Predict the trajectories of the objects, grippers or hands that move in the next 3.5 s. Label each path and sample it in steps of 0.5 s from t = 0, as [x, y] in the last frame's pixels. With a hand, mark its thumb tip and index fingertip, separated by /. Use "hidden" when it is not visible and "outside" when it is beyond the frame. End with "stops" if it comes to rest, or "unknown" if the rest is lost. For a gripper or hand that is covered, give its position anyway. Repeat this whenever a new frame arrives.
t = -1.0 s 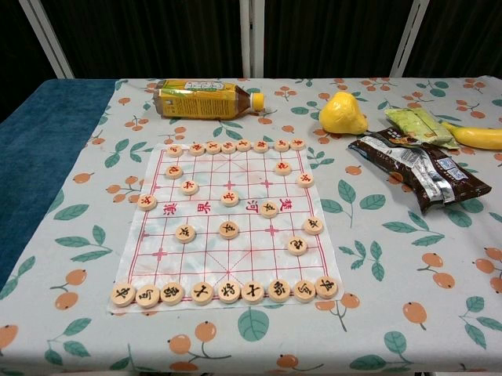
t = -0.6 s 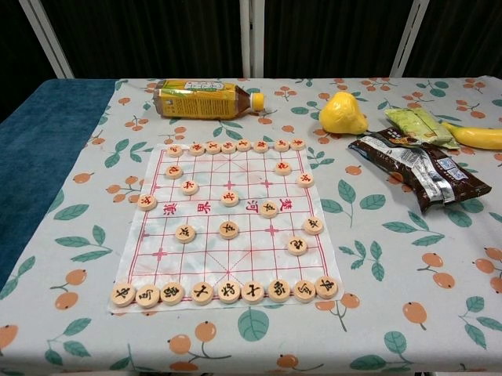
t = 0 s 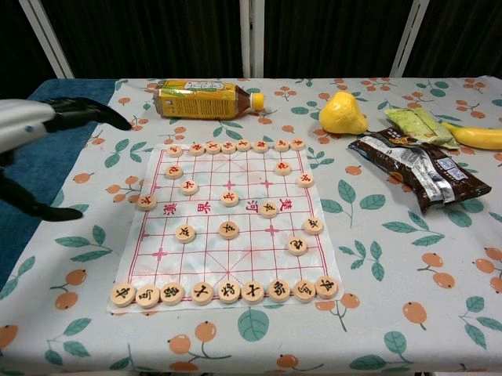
round wooden xiangqi piece with black character: [185, 233] [185, 233] [185, 233] [185, 233] [185, 227] [184, 218] [184, 215] [188, 214]
five-fingered robot hand: [80, 214]/[129, 127] [162, 257]/[202, 197] [175, 252]/[197, 219] [178, 248]/[196, 221] [180, 238]/[193, 217] [179, 228]/[190, 208] [178, 224]/[193, 200] [180, 221]/[202, 191]

